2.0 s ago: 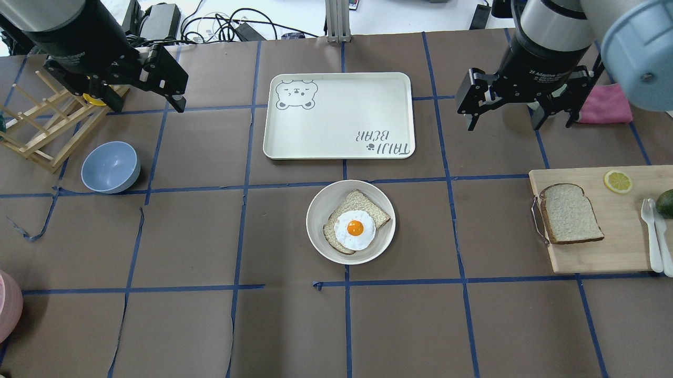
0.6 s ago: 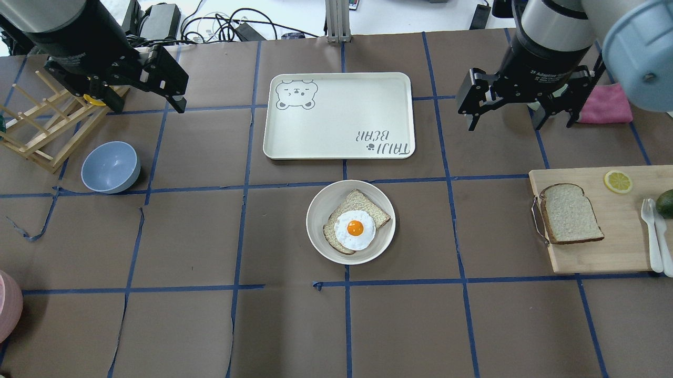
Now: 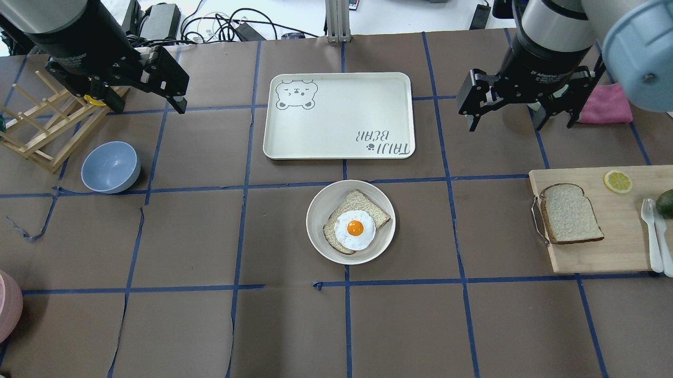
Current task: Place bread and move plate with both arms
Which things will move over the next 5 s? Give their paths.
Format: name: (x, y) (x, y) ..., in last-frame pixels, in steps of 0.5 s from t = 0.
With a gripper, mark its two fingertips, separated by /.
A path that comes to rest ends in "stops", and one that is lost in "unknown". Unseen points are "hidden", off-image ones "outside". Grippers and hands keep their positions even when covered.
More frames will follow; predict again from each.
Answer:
robot's right gripper: (473, 126)/(533, 126) (473, 127)/(533, 126) (474, 128)/(533, 128) (500, 125)/(558, 128) (534, 130)/(591, 137) (544, 159)/(592, 166) (537, 180)/(561, 183) (539, 189)/(562, 193) (537, 194)/(560, 198) stops

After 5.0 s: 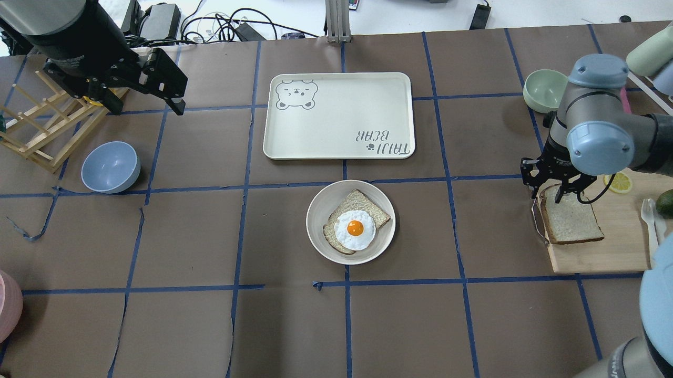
plain bread slice: (571, 214) (570, 213) (568, 207) (567, 200) (541, 199) (469, 208) (398, 218) (367, 221) (358, 220) (351, 221) (349, 220)
robot's right gripper: (535, 195)/(557, 199) (535, 195)/(553, 199) (541, 196)/(545, 197) (550, 184)/(554, 184) (545, 169)/(548, 170) (471, 170)/(473, 172) (392, 186)/(394, 188) (367, 190)/(368, 192) (355, 192)/(356, 194) (352, 191)/(353, 192) (353, 187)/(356, 190)

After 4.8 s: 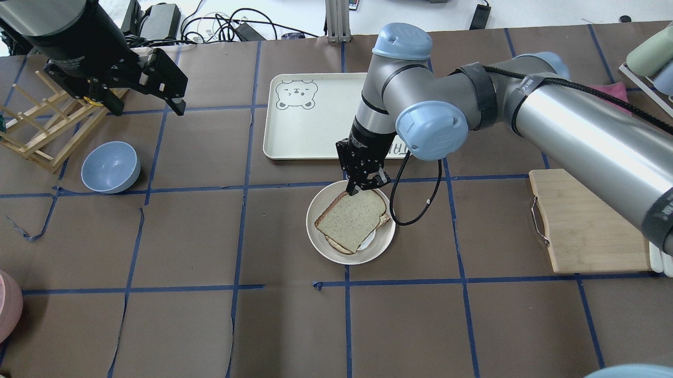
plain bread slice: (350, 220) (348, 220) (347, 219) (347, 219) (347, 219) (347, 219) (347, 219) (347, 219) (343, 218) (340, 217) (338, 210)
robot's left gripper: (124, 112)/(181, 111) (124, 112)/(181, 110) (124, 112)/(181, 110) (125, 111)/(182, 110) (143, 125)/(196, 122) (213, 173)/(258, 164) (267, 218)/(306, 208) (286, 229)/(321, 222) (291, 229)/(321, 224) (302, 228)/(312, 226) (304, 220)/(309, 219)
robot's right gripper: (352, 190)/(354, 192) (351, 177)/(365, 192) (366, 158)/(391, 180) (404, 136)/(448, 153) (450, 135)/(503, 137) (475, 139)/(532, 138) (475, 139)/(532, 138) (468, 136)/(525, 135) (468, 132)/(525, 131) (469, 126)/(525, 125) (469, 122)/(525, 121)

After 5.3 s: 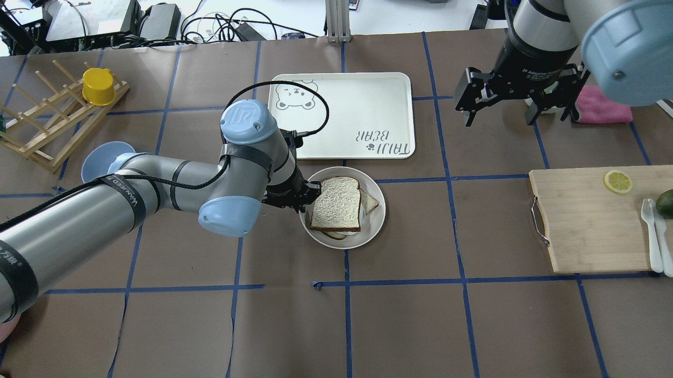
plain bread slice: (336, 204) (329, 191) (324, 171) (324, 136) (323, 112) (322, 109) (329, 109) stops
white plate with egg toast: (342, 208) (336, 195) (331, 175) (332, 141) (333, 117) stops
robot's left gripper: (302, 211)/(304, 210) (296, 196)/(298, 196) (293, 180)/(294, 180) (295, 142)/(296, 142) (298, 119)/(299, 119) (299, 119)/(301, 118) (289, 116)/(307, 110) (271, 120)/(297, 112) (241, 145)/(283, 136) (197, 168)/(248, 164) (165, 129)/(220, 127)

